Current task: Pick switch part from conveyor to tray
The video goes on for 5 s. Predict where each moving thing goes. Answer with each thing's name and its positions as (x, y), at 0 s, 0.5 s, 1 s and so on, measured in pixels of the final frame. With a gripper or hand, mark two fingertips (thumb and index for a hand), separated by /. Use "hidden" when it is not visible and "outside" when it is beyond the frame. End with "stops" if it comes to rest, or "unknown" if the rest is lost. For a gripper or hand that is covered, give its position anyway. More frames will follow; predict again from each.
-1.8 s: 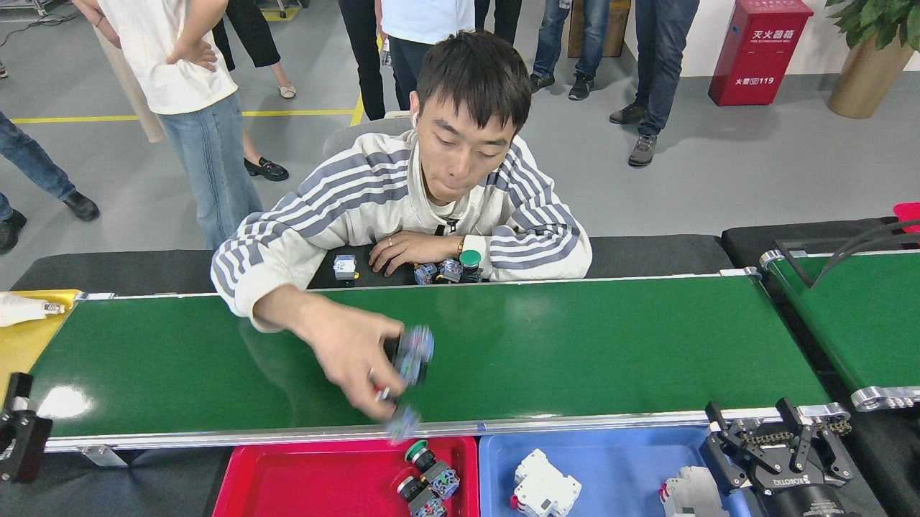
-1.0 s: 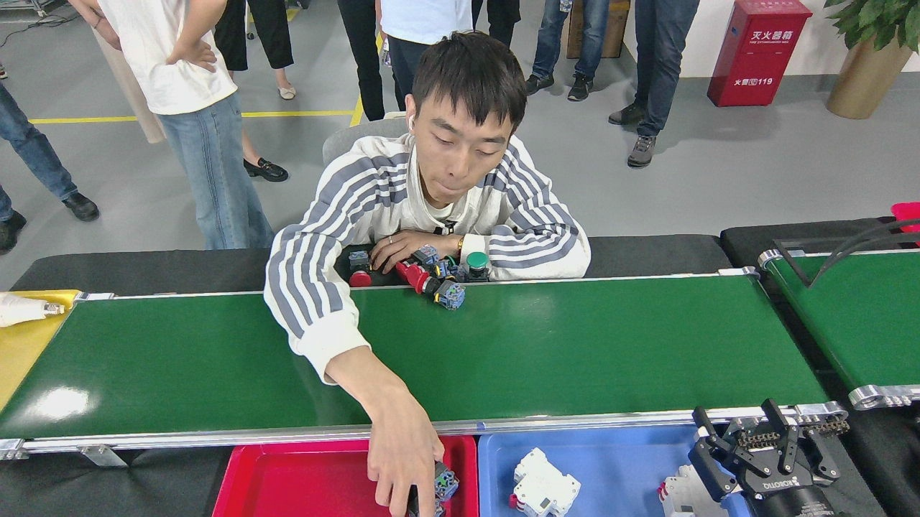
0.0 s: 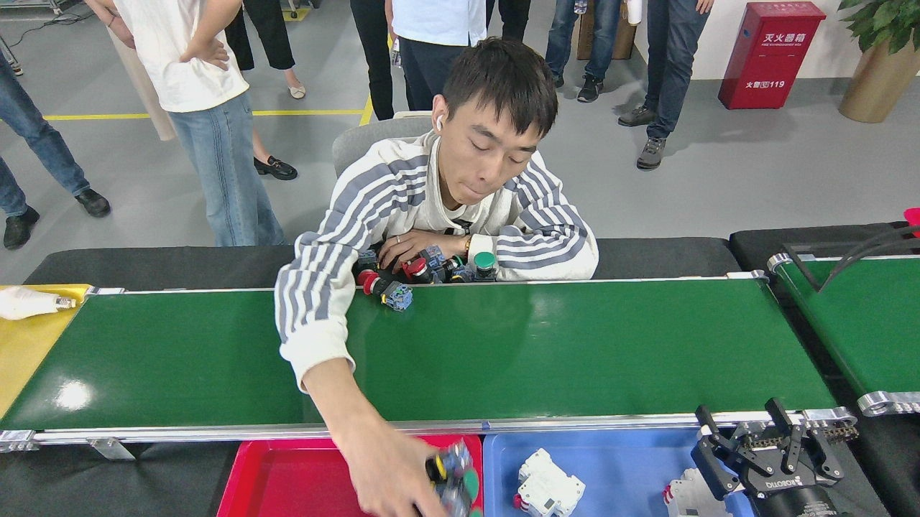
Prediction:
white circuit breaker: (697, 501) (697, 501) (696, 500) (697, 501) (697, 501) (699, 501) (696, 501) (574, 487) (563, 350) (642, 235) (736, 207)
white circuit breaker: (548, 487) (548, 487) (547, 486) (547, 486) (548, 487) (549, 487) (548, 487) (548, 488) (538, 348) (628, 237) (645, 249)
red push-button switch: (448, 465) (546, 253) (543, 249) (543, 249) (542, 249) (543, 250) (542, 250) (546, 250) hidden (548, 250) (548, 250)
green push-button switch: (457, 493) (559, 257) (540, 267) stops
red push-button switch: (385, 290) (357, 293) (325, 294) (367, 276) (392, 270) stops
red push-button switch: (438, 488) (537, 262) (524, 267) stops
hand on the left: (440, 455)/(443, 516) (568, 234)/(561, 266) (405, 247)/(402, 265) (386, 236)/(392, 250) (391, 232)/(401, 242) (391, 241)/(405, 252) (391, 243)/(405, 255) (395, 244)/(409, 258) (395, 244)/(410, 258) (386, 238)/(402, 250) (323, 225)/(307, 206)
hand on the right: (400, 236)/(378, 257) (398, 234)/(375, 252) (402, 237)/(379, 261) (414, 226)/(391, 246) (430, 202)/(410, 222) (544, 234)/(540, 279) (649, 471)/(678, 494) (521, 466)/(557, 516) (518, 325)/(540, 368) (612, 223)/(637, 249) (712, 193)/(745, 230)
robot's left gripper: outside outside outside outside outside outside outside/(70, 413) (49, 409)/(124, 424) (19, 447)/(100, 439) (101, 460)/(170, 460) (112, 455)/(179, 458)
robot's right gripper: (768, 405)/(703, 411) (781, 408)/(714, 414) (780, 408)/(713, 415) (781, 409)/(715, 415) (783, 412)/(716, 417) (788, 413)/(721, 419) (785, 415)/(719, 421) (784, 417)/(718, 424) (785, 420)/(718, 426) stops

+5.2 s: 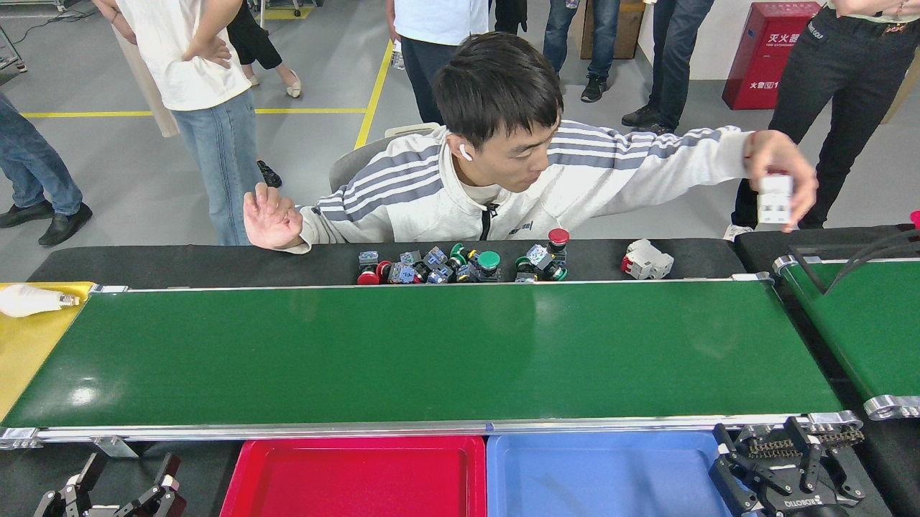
white circuit breaker: (775, 200) (904, 316) (878, 323) (830, 329) (777, 345) (755, 349) (741, 348) (727, 358) (671, 461) (658, 506) (664, 507)
white circuit breaker: (647, 260) (647, 260) (644, 260) (646, 260) (651, 262) (659, 264) (663, 265) (663, 265) (656, 263) (665, 266) (670, 267)
red push-button switch: (548, 250) (548, 250) (545, 249) (565, 262) (894, 259) (915, 332) (885, 343) (790, 365) (731, 368) (706, 371) (676, 372)
green push-button switch: (540, 271) (540, 271) (539, 271) (573, 266) (870, 244) hidden (900, 325) (868, 326) (818, 340) (813, 368) (784, 370)
green push-button switch: (489, 267) (489, 267) (486, 267) (474, 269) (482, 269) (490, 268) (491, 267) (537, 258) (831, 234) hidden (894, 342)
green push-button switch: (463, 260) (463, 260) (460, 259) (459, 259) (495, 271) (504, 271) (507, 271) (548, 266) (855, 220) hidden (916, 313)
green push-button switch: (469, 273) (469, 273) (466, 273) (458, 273) (464, 272) (472, 273) (475, 273) (520, 263) (841, 215) hidden (894, 304)
red push-button switch: (427, 263) (427, 263) (426, 263) (425, 260) (429, 260) (437, 260) (442, 260) (448, 264) (441, 260) (449, 260) (453, 259)
red push-button switch: (397, 271) (397, 271) (394, 271) (396, 271) (400, 271) (409, 270) (412, 269) (411, 269) (409, 268) (416, 267) (420, 267)
yellow push-button switch: (438, 273) (438, 273) (437, 273) (435, 273) (439, 273) (446, 273) (450, 273) (433, 253) (426, 253) (433, 253) (437, 253)
red push-button switch: (528, 270) (528, 270) (525, 270) (491, 272) (482, 273) (485, 273) (482, 273) (486, 273) (491, 274) stops
red push-button switch: (410, 264) (410, 264) (407, 264) (408, 263) (413, 264) (422, 264) (425, 264) (452, 273) (447, 273) (455, 273) (458, 273)
red push-button switch: (368, 269) (368, 269) (365, 269) (367, 269) (372, 268) (380, 267) (383, 266) (383, 266) (376, 267) (384, 266) (388, 265)
hand on the left: (295, 220)/(263, 187) (297, 236)/(288, 215) (316, 227)/(296, 204) (330, 231)/(315, 220) (329, 238)/(317, 248) (339, 236)/(328, 254) (348, 231)/(339, 248) (349, 233)/(339, 252) (335, 242)/(319, 265) (340, 246)/(322, 269) (358, 230)/(346, 249)
hand on the right: (753, 184)/(789, 227) (897, 261)/(913, 284) (546, 217)/(566, 232) (557, 247)/(553, 264) (860, 264)/(909, 247) (836, 271)/(877, 273) (559, 255)/(557, 271) (529, 241)/(521, 261) (811, 247)/(853, 240) (867, 289)/(877, 316) (556, 249)/(551, 276)
robot's left gripper: (107, 457)/(175, 458) (106, 454)/(174, 456) (109, 451)/(177, 454) (107, 448)/(175, 451) (101, 446)/(170, 450) (105, 444)/(173, 449) (117, 440)/(184, 447) (117, 438)/(184, 445) (104, 440)/(172, 447) (102, 434)/(171, 441) (107, 426)/(176, 435)
robot's right gripper: (788, 424)/(722, 429) (788, 429)/(722, 433) (787, 431)/(721, 436) (788, 431)/(722, 436) (800, 401)/(733, 399) (804, 369)/(739, 366) (752, 343)/(734, 343) (737, 352)/(719, 353) (712, 456)/(653, 472) (753, 444)/(689, 447) (727, 387)/(667, 389)

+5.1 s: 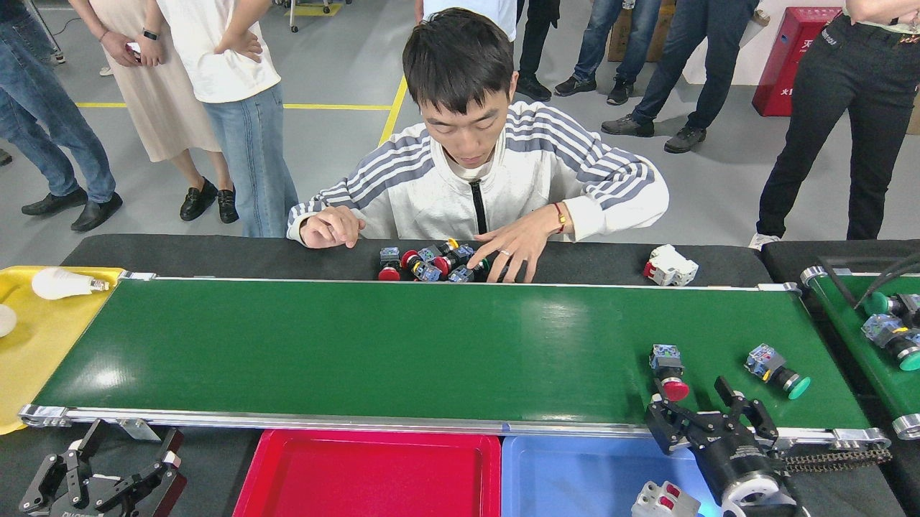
white circuit breaker: (671, 267) (678, 270) stops
green push-button switch: (776, 371) (748, 373) (720, 373) (692, 373) (651, 369) (621, 369) (595, 369) (549, 385) (431, 475) (393, 514) (393, 516)
green push-button switch: (894, 342) (818, 360) (774, 364) (743, 363) (704, 359) (674, 359) (644, 354) (611, 345) (577, 342) (541, 340) (509, 337)
green push-button switch: (916, 313) (880, 331) (829, 353) (775, 375) (733, 369) (704, 370) (675, 369) (640, 367) (602, 365) (565, 363) (533, 361)
green push-button switch: (894, 304) (880, 322) (830, 327) (771, 329) (732, 323) (704, 325) (678, 324) (647, 323) (612, 321) (576, 319) (545, 317)
red push-button switch: (454, 258) (526, 262) hidden hidden (910, 353) (830, 364) (783, 362) (753, 363) (716, 361) (678, 357) (644, 355)
green push-button switch: (470, 270) (527, 252) hidden hidden hidden (901, 345) (840, 367) (790, 379) (752, 377) (713, 373) (679, 371)
red push-button switch: (421, 267) (503, 244) hidden hidden hidden (919, 325) (897, 339) (860, 360) (811, 375) (772, 372) (737, 369)
yellow push-button switch: (438, 253) (445, 248) (448, 247) (451, 247) (445, 247) (448, 263) (458, 270) (593, 265) hidden (893, 335) (863, 337)
red push-button switch: (496, 273) (441, 268) (428, 267) (431, 267) (426, 267) (436, 268) (440, 265) (593, 264) hidden (916, 342) (887, 369)
red push-button switch: (459, 273) (439, 271) (435, 270) (438, 270) (433, 270) (445, 270) (464, 271) (604, 266) hidden (917, 316) (907, 327)
red push-button switch: (390, 264) (394, 263) (396, 263) (400, 263) (393, 263) (398, 263) (401, 262) (404, 261) (404, 261) (401, 261) (480, 261)
hand on the left: (362, 225)/(352, 244) (364, 229)/(354, 248) (359, 235)/(345, 257) (352, 243)/(334, 268) (363, 228)/(351, 250) (372, 224)/(363, 246) (377, 226)/(368, 250) (374, 231)/(364, 255) (362, 234)/(349, 261) (408, 240)/(405, 266) (487, 236)/(485, 256)
hand on the right: (477, 238)/(469, 266) (511, 225)/(508, 248) (698, 238)/(698, 257) (918, 261)/(918, 273) (500, 226)/(506, 247) (440, 249)/(420, 262) (444, 245)/(432, 262) (566, 249)/(580, 266) (880, 288)/(906, 298) (690, 240)/(705, 250) (615, 222)/(642, 242)
robot's left gripper: (108, 423)/(177, 432) (113, 420)/(181, 430) (112, 419)/(180, 429) (107, 414)/(175, 422) (97, 423)/(166, 429) (99, 420)/(167, 427) (98, 419)/(167, 426) (97, 418)/(166, 424) (98, 417)/(167, 424) (113, 415)/(180, 424) (289, 368)/(342, 403)
robot's right gripper: (715, 383)/(657, 385) (667, 370)/(656, 370) (612, 362)/(603, 365) (475, 441)/(441, 501) (680, 408)/(621, 415) (723, 398)/(657, 393) (625, 370)/(574, 375) (581, 365)/(573, 367) (474, 431)/(423, 476) (601, 398)/(543, 416) (695, 408)/(631, 403)

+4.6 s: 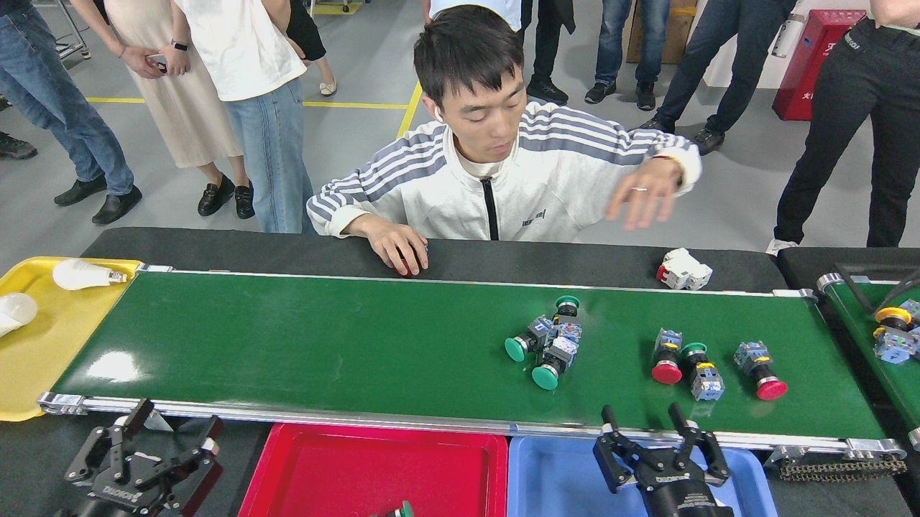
white circuit breaker: (673, 510) hidden hidden (701, 506) (698, 505) (700, 506) (715, 515) (713, 514) (694, 504) stops
white circuit breaker: (684, 270) (684, 271) (684, 271) (696, 262) hidden (901, 353) (894, 388) (859, 383) (784, 360) (757, 360) (722, 359)
green push-button switch: (530, 339) (501, 336) (471, 334) (441, 332) (411, 332) (377, 344) (365, 453) (351, 480) (329, 488) stops
green push-button switch: (555, 362) (524, 360) (493, 358) (464, 355) (442, 352) (425, 348) (423, 343) (389, 342) (329, 347) (303, 346) (275, 342)
green push-button switch: (566, 319) (538, 317) (508, 315) (479, 314) (449, 309) (428, 306) (428, 302) (397, 300) (336, 304) (313, 303) (286, 300)
red push-button switch: (667, 356) (635, 354) (603, 352) (577, 350) (562, 347) (506, 401) (419, 473) (401, 490) (380, 497) stops
green push-button switch: (701, 372) (670, 370) (635, 366) (605, 356) (585, 345) (526, 391) (486, 444) (470, 461) (449, 462) stops
red push-button switch: (760, 371) (728, 369) (695, 366) (663, 364) (645, 355) (623, 352) (617, 360) (581, 355) (518, 349) (492, 348) (462, 345)
yellow push-button switch: (893, 335) (852, 337) (815, 340) (783, 341) (748, 338) (718, 337) (717, 349) (681, 343) (616, 332) (592, 332) (559, 329)
red push-button switch: (916, 342) (877, 380) (839, 399) (803, 397) (765, 394) (733, 394) (727, 407) (688, 402) (622, 388) (593, 386) (572, 375)
red push-button switch: (917, 316) (903, 331) (870, 355) (822, 375) (784, 372) (754, 372) (752, 387) (713, 382) (645, 368) (618, 365) (590, 358)
red push-button switch: (400, 261) (511, 260) (617, 253) (701, 247) (844, 291) hidden hidden hidden (842, 346) (827, 384) (792, 383)
hand on the left: (424, 241)/(425, 267) (510, 234)/(507, 252) (549, 232)/(547, 247) (536, 235)/(541, 252) (534, 240)/(540, 260) (538, 243)/(544, 262) (563, 245)/(570, 260) (552, 254)/(559, 273) (520, 254)/(526, 270) (523, 256)/(530, 271) (526, 254)/(535, 270)
hand on the right: (609, 215)/(630, 227) (617, 225)/(647, 248) (636, 238)/(673, 258) (669, 247)/(706, 259) (813, 276)/(839, 311) (909, 268)/(917, 294) (600, 228)/(608, 241) (496, 213)/(483, 230) (463, 213)/(449, 230) (464, 213)/(450, 230) (476, 217)/(461, 233)
robot's left gripper: (145, 406)/(209, 421) (336, 359)/(387, 395) (376, 344)/(423, 374) (387, 334)/(433, 362) (392, 333)/(417, 346) (400, 329)/(406, 333) (336, 420)/(374, 467) (247, 387)/(302, 408) (254, 368)/(309, 388) (263, 342)/(314, 356) (279, 338)/(290, 339)
robot's right gripper: (658, 409)/(597, 414) (695, 403)/(631, 399) (664, 373)/(603, 371) (609, 341)/(563, 343) (583, 339)/(571, 340) (520, 375)/(507, 380) (498, 422)/(442, 458) (574, 394)/(515, 416) (716, 423)/(651, 423) (633, 398)/(572, 407) (621, 362)/(563, 371)

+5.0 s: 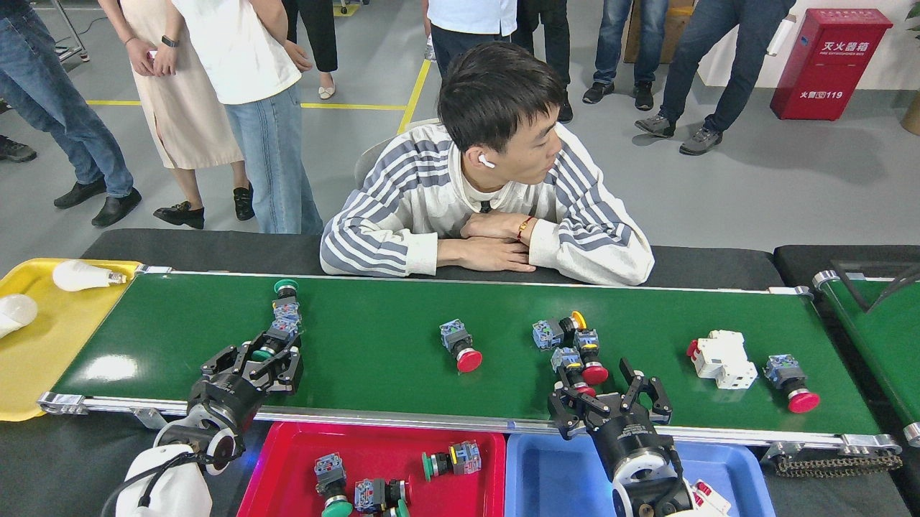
white circuit breaker: (696, 506) (711, 511) (721, 516) (711, 513) (662, 488) (618, 479) (611, 481) (642, 483) (674, 492) (692, 501) (693, 502)
white circuit breaker: (722, 359) (712, 368) (695, 373) (645, 364) (549, 347) (464, 344) (409, 352) (425, 351) (437, 349) (426, 347) (396, 346)
green push-button switch: (385, 516) (397, 515) (404, 514) (394, 514) hidden hidden hidden hidden hidden hidden hidden
green push-button switch: (332, 485) (350, 479) (363, 474) (351, 478) (299, 499) (254, 514) hidden (295, 501) (312, 494) (330, 486) (331, 486)
green push-button switch: (275, 342) (304, 428) (320, 499) (302, 513) hidden hidden hidden hidden hidden hidden hidden
green push-button switch: (286, 300) (284, 291) (274, 284) (232, 287) (121, 326) (16, 372) hidden (0, 353) (27, 338) (58, 322) (61, 320)
red push-button switch: (381, 495) (396, 491) (407, 487) (400, 489) (351, 504) (309, 516) hidden (346, 507) (361, 501) (376, 494) (376, 493)
green push-button switch: (453, 460) (468, 460) (478, 460) (475, 460) (425, 462) (381, 470) (363, 476) (402, 465) (438, 455) (456, 451) (457, 451)
red push-button switch: (461, 345) (450, 341) (433, 338) (389, 337) (295, 356) (203, 388) (135, 412) (162, 380) (186, 351) (182, 337) (154, 335)
yellow push-button switch: (559, 329) (549, 326) (532, 324) (488, 320) (395, 326) (309, 343) (249, 359) (271, 341) (290, 324) (284, 315) (257, 314)
red push-button switch: (572, 375) (569, 362) (532, 366) (439, 440) (373, 465) (328, 483) (307, 493) (349, 475) (386, 461) (404, 456) (405, 455)
red push-button switch: (589, 358) (588, 351) (552, 358) (436, 477) (375, 509) (333, 516) hidden (374, 510) (387, 507) (402, 503) (401, 503)
red push-button switch: (792, 383) (782, 395) (765, 403) (712, 391) (613, 365) (528, 354) (472, 359) (486, 365) (496, 368) (483, 367) (452, 424)
hand on the left: (526, 254)/(535, 270) (549, 253)/(556, 268) (565, 253)/(570, 267) (550, 253)/(556, 266) (481, 250)/(486, 262) (416, 253)/(423, 265) (387, 255)/(394, 268) (442, 251)/(449, 264) (492, 249)/(499, 262) (517, 250)/(523, 264) (519, 250)/(525, 264)
hand on the right: (476, 217)/(461, 233) (498, 217)/(484, 232) (513, 217)/(500, 231) (499, 217)/(484, 231) (428, 219)/(413, 235) (358, 228)/(345, 245) (330, 234)/(317, 251) (387, 224)/(373, 241) (440, 218)/(425, 234) (465, 217)/(451, 233) (467, 217)/(453, 233)
robot's left gripper: (279, 338)/(290, 339) (319, 403)/(361, 440) (277, 385)/(327, 413) (181, 306)/(236, 304) (60, 368)/(126, 353) (5, 390)/(74, 367) outside/(16, 390) (71, 356)/(132, 348) (184, 412)/(245, 413) (166, 394)/(230, 391) (155, 393)/(219, 389)
robot's right gripper: (621, 362)/(563, 370) (593, 355)/(578, 356) (545, 356)/(536, 359) (445, 436)/(397, 490) (538, 362)/(481, 389) (617, 397)/(555, 407) (589, 383)/(529, 398) (593, 397)/(533, 411) (546, 382)/(486, 400) (487, 362)/(478, 365) (462, 406)/(408, 445)

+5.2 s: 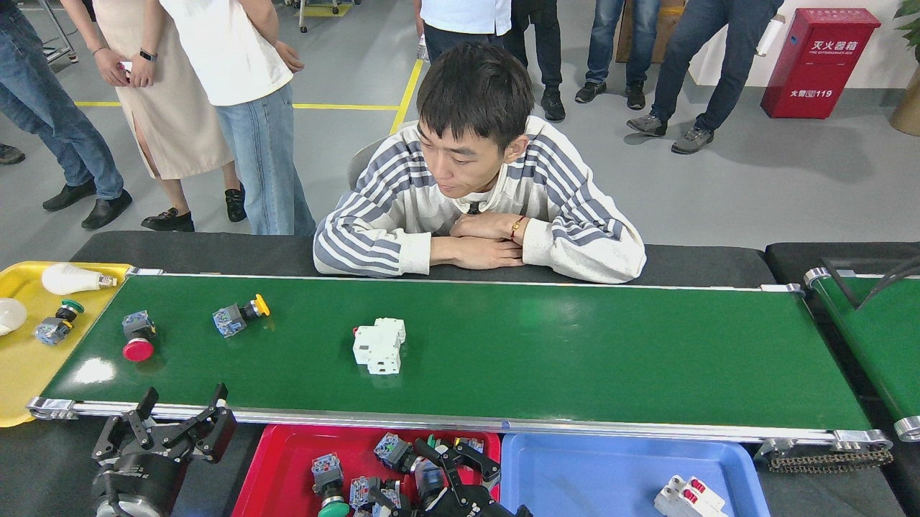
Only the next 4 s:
white circuit breaker: (691, 501) (682, 497) (663, 489) (660, 487) (659, 487) (661, 488) (666, 490) stops
white circuit breaker: (379, 346) (334, 350) (281, 359) (253, 365) (263, 376) (429, 431) (562, 474) (575, 477) (572, 477)
green push-button switch: (329, 487) (319, 492) (302, 500) (296, 503) (296, 503) (298, 502) (303, 500) stops
green push-button switch: (59, 322) (39, 332) (5, 350) (1, 353) (1, 353) (1, 352) hidden (6, 359) hidden
red push-button switch: (374, 494) (364, 497) (348, 503) (344, 504) (344, 504) (345, 504) stops
green push-button switch: (456, 451) (445, 452) (429, 454) (424, 455) (424, 455) (426, 455) (430, 455) stops
red push-button switch: (138, 336) (89, 345) (32, 365) hidden hidden hidden hidden (6, 386) (7, 385)
yellow push-button switch: (241, 314) (195, 322) (137, 336) (98, 342) (67, 344) (38, 346) (12, 356) (23, 352) hidden
red push-button switch: (402, 455) (392, 460) (374, 465) (369, 465) (369, 465) (372, 465) (376, 464) stops
red push-button switch: (398, 503) (396, 511) (378, 513) (374, 514) (374, 514) (376, 514) stops
red push-button switch: (436, 485) (438, 493) (423, 494) (418, 495) (418, 495) (420, 495) stops
hand on the left: (517, 250)/(523, 264) (504, 250)/(510, 262) (480, 249)/(486, 261) (473, 250)/(480, 261) (473, 250)/(480, 261) (390, 251)/(390, 266) (119, 263)/(90, 284) (59, 308)/(31, 358) (14, 327)/(0, 359)
hand on the right: (466, 217)/(451, 233) (452, 218)/(438, 233) (425, 220)/(412, 236) (420, 220)/(407, 236) (419, 220)/(406, 236) (416, 223)/(396, 237) (411, 229)/(388, 243) (422, 230)/(399, 243) (418, 231)/(395, 243)
robot's left gripper: (157, 392)/(221, 389) (259, 390)/(317, 403) (239, 376)/(299, 379) (211, 366)/(270, 363) (214, 361)/(224, 361) (432, 424)/(458, 444) (495, 436)/(555, 475) (142, 446)/(209, 444) (114, 466)/(185, 464)
robot's right gripper: (430, 442)/(377, 495) (721, 407)/(659, 406) (754, 411)/(690, 408) (746, 409)/(684, 409) (740, 408)/(678, 410) (760, 400)/(697, 402) (767, 399)/(701, 405) (769, 393)/(703, 399) (768, 391)/(701, 397)

